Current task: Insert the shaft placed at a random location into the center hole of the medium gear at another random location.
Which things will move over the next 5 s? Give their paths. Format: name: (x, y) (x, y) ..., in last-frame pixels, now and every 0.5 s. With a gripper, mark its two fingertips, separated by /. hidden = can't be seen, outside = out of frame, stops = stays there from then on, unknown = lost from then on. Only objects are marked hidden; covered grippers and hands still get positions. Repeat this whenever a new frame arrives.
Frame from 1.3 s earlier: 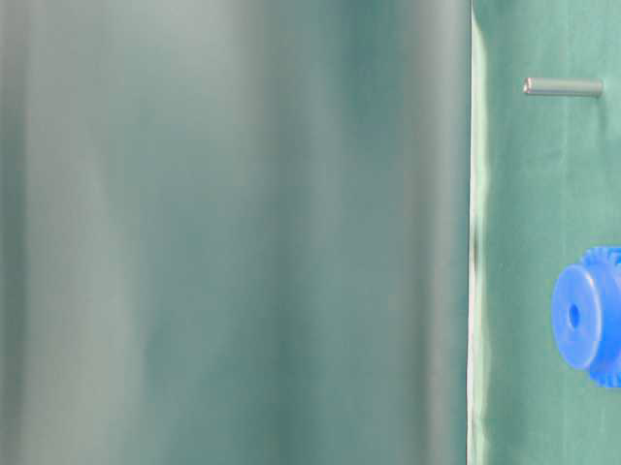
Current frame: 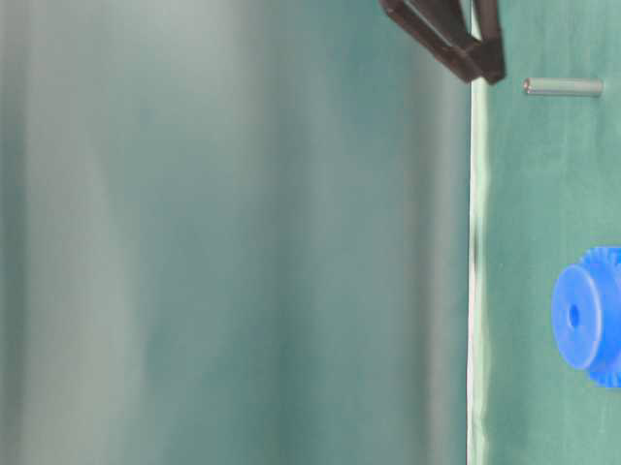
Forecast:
metal shaft: (563, 87) (562, 87) (562, 87) (561, 86) (512, 92) (483, 131) (486, 220) (488, 309) (515, 315) (541, 322) (517, 322)
black robot gripper: (498, 80)/(473, 79) (512, 87)/(493, 84) (526, 93)/(514, 89) (539, 99)/(533, 94) (492, 105)/(487, 100) (464, 144)/(460, 139) (463, 234)/(459, 228) (462, 324)/(458, 317) (489, 333)/(484, 326) (516, 341)/(510, 333) (492, 341)/(487, 333)

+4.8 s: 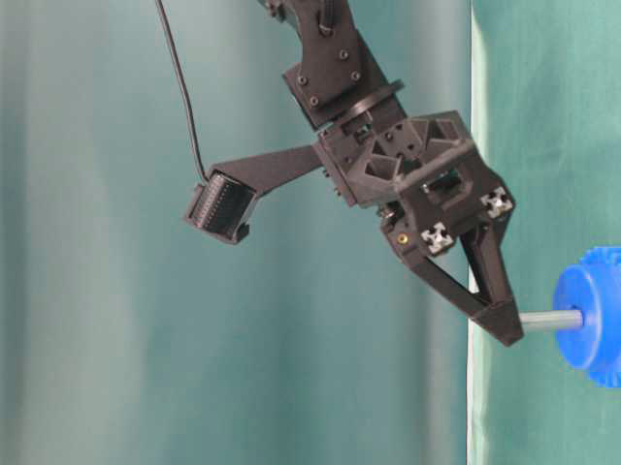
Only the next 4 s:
metal shaft: (540, 322) (480, 324) (553, 317) (572, 318) (597, 316) stops
black robot gripper: (515, 341)/(509, 333) (455, 341)/(451, 333) (529, 335)/(523, 327) (546, 337)/(539, 329) (571, 333)/(564, 325) (575, 336)/(562, 325) (558, 343)/(530, 322) (458, 332)/(437, 311) (438, 288)/(417, 271)

